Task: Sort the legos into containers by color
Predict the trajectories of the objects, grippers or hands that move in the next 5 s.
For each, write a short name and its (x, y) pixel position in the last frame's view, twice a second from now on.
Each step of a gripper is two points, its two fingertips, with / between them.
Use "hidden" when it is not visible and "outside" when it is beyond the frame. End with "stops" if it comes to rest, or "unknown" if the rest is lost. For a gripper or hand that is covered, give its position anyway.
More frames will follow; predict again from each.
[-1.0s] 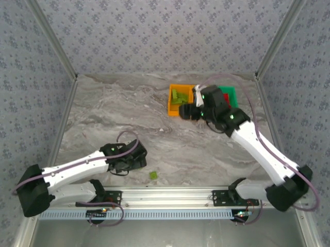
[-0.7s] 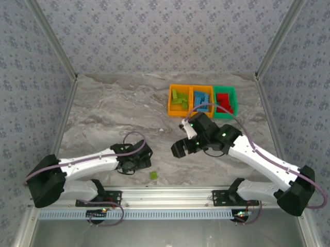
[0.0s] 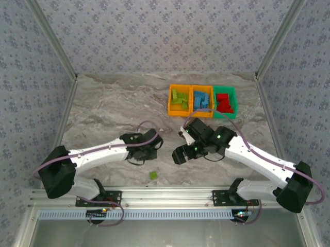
lime green square lego: (153, 175) (153, 175) (153, 175) (153, 175) (153, 175) hidden hidden hidden hidden hidden (174, 107)
robot's left gripper: (148, 154)/(151, 154) (176, 103)/(180, 103) (178, 90)/(186, 90) (152, 104)/(165, 106) (119, 157)/(135, 157) (115, 175)/(133, 173) (118, 175)/(135, 172) (135, 164)/(148, 162) (143, 126)/(155, 127) (116, 121)/(134, 120) (92, 129)/(111, 123)
robot's right gripper: (176, 159)/(190, 153) (194, 143)/(211, 143) (197, 144)/(214, 145) (182, 154)/(199, 153) (154, 177)/(170, 171) (149, 178)/(157, 174) (152, 176)/(159, 173) (162, 150)/(168, 149) (181, 105)/(186, 105) (177, 100)/(186, 101) (211, 103)/(226, 105)

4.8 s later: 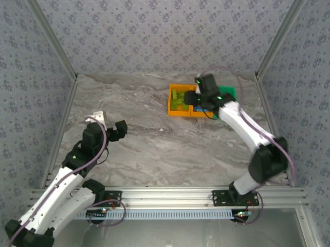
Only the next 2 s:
robot's left gripper: (103, 125)/(122, 121) (85, 134)/(104, 127) (86, 129)/(105, 125) (89, 129)/(107, 126) (94, 121)/(111, 119)
robot's right gripper: (187, 97)/(197, 98) (224, 129)/(243, 132) (229, 120)/(246, 125) (223, 118)/(241, 120) (223, 118)/(241, 120)

